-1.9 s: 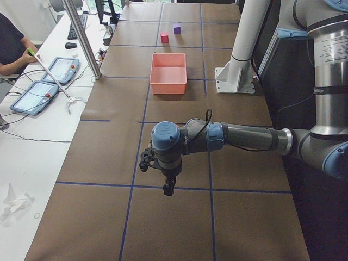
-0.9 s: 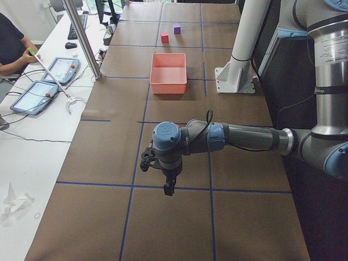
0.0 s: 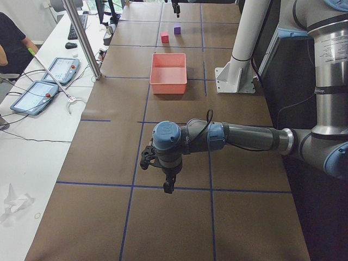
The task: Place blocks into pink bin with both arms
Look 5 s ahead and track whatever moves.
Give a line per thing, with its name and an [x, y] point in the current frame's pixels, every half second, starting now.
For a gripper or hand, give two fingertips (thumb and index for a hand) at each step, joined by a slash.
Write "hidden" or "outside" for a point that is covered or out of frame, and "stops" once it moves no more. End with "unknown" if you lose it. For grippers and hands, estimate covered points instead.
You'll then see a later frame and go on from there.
purple block: [177, 30] [177, 30] [177, 29] [178, 28] [178, 26] [178, 28] [176, 45] [174, 61] [173, 65] [172, 70] [171, 72]
human hand on the left: outside [5, 26]/[3, 21] [28, 39]/[31, 42] outside outside outside outside outside outside outside outside
robot's left gripper: [171, 190]/[177, 169] [171, 189]/[177, 169] [171, 189]/[177, 169] [171, 189]/[176, 169] [171, 186]/[176, 166] [168, 177]/[173, 157] [163, 158]/[167, 141] [158, 137]/[165, 123] [158, 128]/[167, 117] [165, 131]/[173, 121] [169, 134]/[177, 124]
robot's right gripper: [178, 17]/[175, 13] [176, 24]/[174, 19] [177, 28]/[175, 23] [177, 31]/[175, 26] [176, 29]/[174, 26] [176, 26]/[175, 24] [175, 45]/[176, 43] [172, 62]/[173, 60] [172, 64]/[173, 60] [173, 56]/[175, 53] [172, 54]/[174, 50]

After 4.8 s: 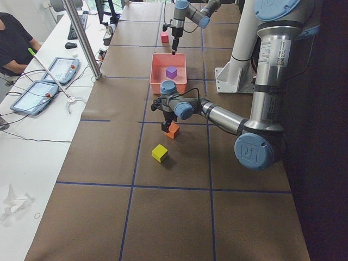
orange block: [172, 130] [172, 130] [171, 114] [169, 87] [169, 76] [172, 79] [176, 81] stops
robot's left gripper: [168, 133]/[175, 123] [170, 136]/[177, 127] [170, 126]/[174, 119] [168, 91]/[169, 83] [170, 74]/[170, 66] [174, 76]/[174, 69] [174, 77]/[174, 66] [174, 74]/[175, 64] [170, 65]/[171, 53] [162, 70]/[164, 58] [156, 99]/[162, 88]
robot's right gripper: [173, 55]/[175, 51] [169, 50]/[171, 46] [167, 39]/[168, 34] [164, 35]/[164, 29] [162, 33]/[160, 27] [163, 33]/[159, 27] [164, 36]/[161, 30] [165, 39]/[162, 33] [164, 40]/[162, 36] [162, 37]/[161, 34] [164, 37]/[164, 35]

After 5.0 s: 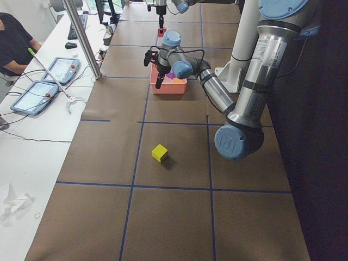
red block: [162, 33] [171, 46] [178, 57] [177, 62] [176, 65] [176, 65] [176, 65] [176, 65] [176, 65] hidden hidden
yellow block: [160, 153] [160, 153] [160, 153] [160, 153] [160, 153] [160, 153] [161, 153] [159, 137] [155, 117] [157, 101] [159, 85]
robot's left gripper: [156, 98]/[162, 86] [154, 125]/[161, 113] [152, 140]/[159, 126] [153, 149]/[161, 136] [154, 154]/[163, 143] [154, 158]/[164, 147] [158, 157]/[167, 147] [159, 152]/[166, 145] [155, 117]/[160, 109] [162, 79]/[164, 71] [167, 73]/[169, 66]
robot's right gripper: [163, 36]/[163, 34] [173, 52]/[174, 50] [176, 57]/[177, 55] [176, 56]/[177, 52] [175, 52]/[176, 49] [173, 38]/[174, 35] [170, 31]/[172, 29] [170, 30]/[172, 27] [171, 25]/[172, 22] [173, 22]/[173, 18] [175, 18]/[175, 14]

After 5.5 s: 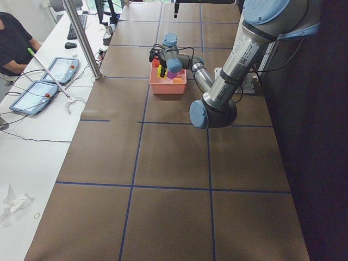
yellow block: [162, 71] [161, 75] [160, 79] [159, 82] stops
robot's left gripper: [162, 78]/[164, 71] [160, 78]/[164, 68] [162, 76]/[165, 65] [162, 93]/[168, 81] [161, 136]/[171, 123] [168, 182]/[174, 163] [174, 195]/[178, 174] [176, 197]/[180, 176] [184, 201]/[186, 179] [181, 198]/[184, 176] [178, 196]/[182, 175]
robot's right gripper: [175, 18]/[175, 15] [175, 19]/[175, 15] [174, 20]/[174, 16] [175, 13]/[174, 9] [179, 5]/[178, 1] [184, 4]/outside stops

